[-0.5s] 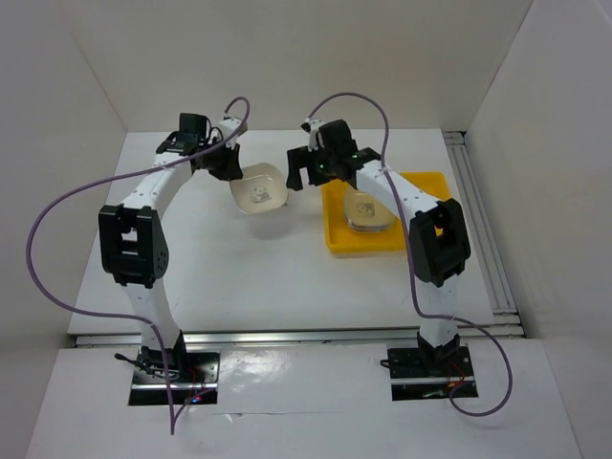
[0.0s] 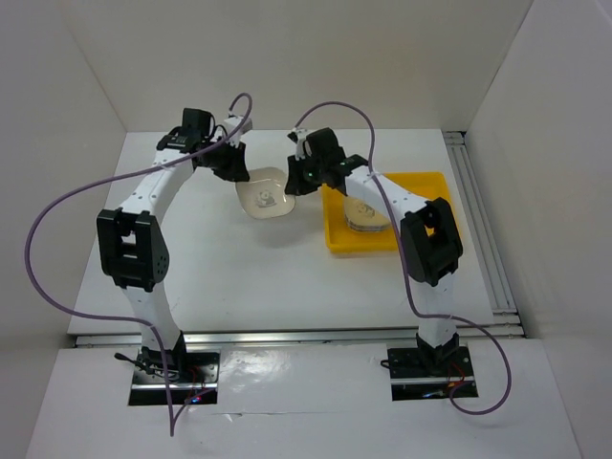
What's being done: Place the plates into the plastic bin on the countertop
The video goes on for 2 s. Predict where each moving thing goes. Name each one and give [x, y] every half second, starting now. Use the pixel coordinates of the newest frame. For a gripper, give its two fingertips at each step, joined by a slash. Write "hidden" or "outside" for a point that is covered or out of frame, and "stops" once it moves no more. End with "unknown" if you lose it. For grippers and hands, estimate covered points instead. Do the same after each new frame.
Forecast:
cream square plate with panda print: [265, 193] [317, 195] [369, 198] [370, 202] [370, 203]
robot's left gripper: [247, 177]/[250, 178] [242, 139]/[262, 148] [228, 142]/[251, 149] [223, 146]/[247, 153] [190, 141]/[221, 148]
robot's right gripper: [287, 192]/[289, 191] [330, 191]/[331, 191] [400, 198]/[401, 198] [385, 171]/[416, 175] [408, 137]/[446, 141]

